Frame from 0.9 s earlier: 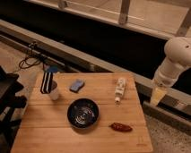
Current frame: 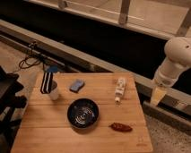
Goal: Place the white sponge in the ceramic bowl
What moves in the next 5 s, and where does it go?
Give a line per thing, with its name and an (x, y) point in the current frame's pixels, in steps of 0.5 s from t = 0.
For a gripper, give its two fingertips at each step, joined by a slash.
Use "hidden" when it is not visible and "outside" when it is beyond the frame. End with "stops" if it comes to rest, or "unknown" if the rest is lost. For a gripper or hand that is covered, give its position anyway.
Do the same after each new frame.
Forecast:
robot's right gripper: (150, 102)/(149, 82) (150, 102)/(149, 82) (150, 102)/(149, 82) (150, 100)/(148, 81) (149, 98)/(148, 78) (149, 97)/(148, 77) (149, 96)/(148, 76) (149, 95)/(148, 75) (149, 94)/(148, 74) (149, 93)/(148, 73) (149, 92)/(148, 72)

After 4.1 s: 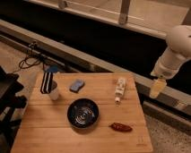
robot's right gripper: (149, 94)/(148, 74) (149, 93)/(148, 73) (149, 92)/(148, 72) (142, 90)/(141, 69) (119, 87)/(115, 64) (106, 86)/(103, 63) (95, 81)/(90, 59) (89, 76)/(83, 56) (86, 73)/(80, 55) (85, 74)/(78, 56) (84, 74)/(76, 57)

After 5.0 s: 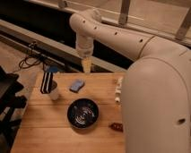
robot's right gripper: (84, 74)/(76, 57) (84, 74)/(75, 58) (83, 76)/(68, 62) (81, 77)/(67, 64) (81, 79)/(67, 65) (80, 81)/(67, 68) (80, 81)/(67, 69) (80, 83)/(68, 71) (79, 84)/(67, 72) (80, 85)/(67, 73) (80, 86)/(67, 74)

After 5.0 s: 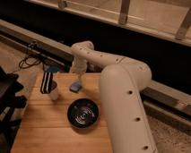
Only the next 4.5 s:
robot's right gripper: (80, 86)/(67, 74) (79, 86)/(67, 76) (79, 88)/(67, 77) (78, 88)/(66, 78) (80, 89)/(68, 79) (79, 89)/(69, 80) (78, 88)/(70, 81) (76, 85)/(72, 81) (78, 87)/(69, 79) (80, 89)/(69, 79)

